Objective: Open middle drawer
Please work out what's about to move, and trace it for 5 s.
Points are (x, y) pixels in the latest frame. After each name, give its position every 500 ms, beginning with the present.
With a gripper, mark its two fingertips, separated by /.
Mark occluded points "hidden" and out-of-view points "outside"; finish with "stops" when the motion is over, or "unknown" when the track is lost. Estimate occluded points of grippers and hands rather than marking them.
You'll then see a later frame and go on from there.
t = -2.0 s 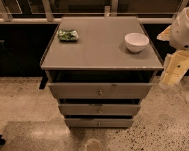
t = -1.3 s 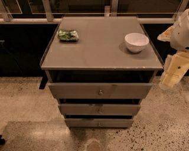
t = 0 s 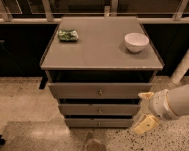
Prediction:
robot gripper: (139, 95)/(133, 132) (135, 102)/(130, 124) (132, 111)/(132, 114) (132, 114)/(132, 116) (132, 116)/(131, 119) (132, 114)/(131, 117) (133, 110)/(132, 112) (133, 110)/(131, 112) (133, 106)/(132, 108) (131, 104)/(130, 105) (129, 101)/(128, 102)

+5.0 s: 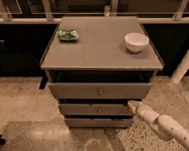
gray drawer with brass knob: (99, 104) (99, 104) (99, 104) (99, 104) (99, 106) (99, 108) (99, 110) (99, 113) (99, 117) (99, 118) (99, 119)
robot gripper: (129, 101)/(128, 102) (129, 100)/(127, 101) (128, 98)/(126, 100) (127, 99)/(126, 101) (125, 101)/(124, 103) (124, 104)/(123, 105) (125, 107)/(123, 109) (126, 112)/(125, 114) (127, 118)/(126, 120) (129, 122)/(128, 124) (129, 124)/(128, 126)

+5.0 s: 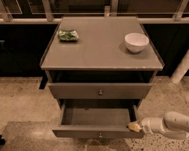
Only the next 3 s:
robot gripper: (129, 124)/(128, 126) (129, 126)/(128, 128) (132, 121)/(131, 123) (136, 112)/(135, 114) (137, 110)/(136, 112) (140, 109)/(133, 115) (152, 105)/(128, 123)

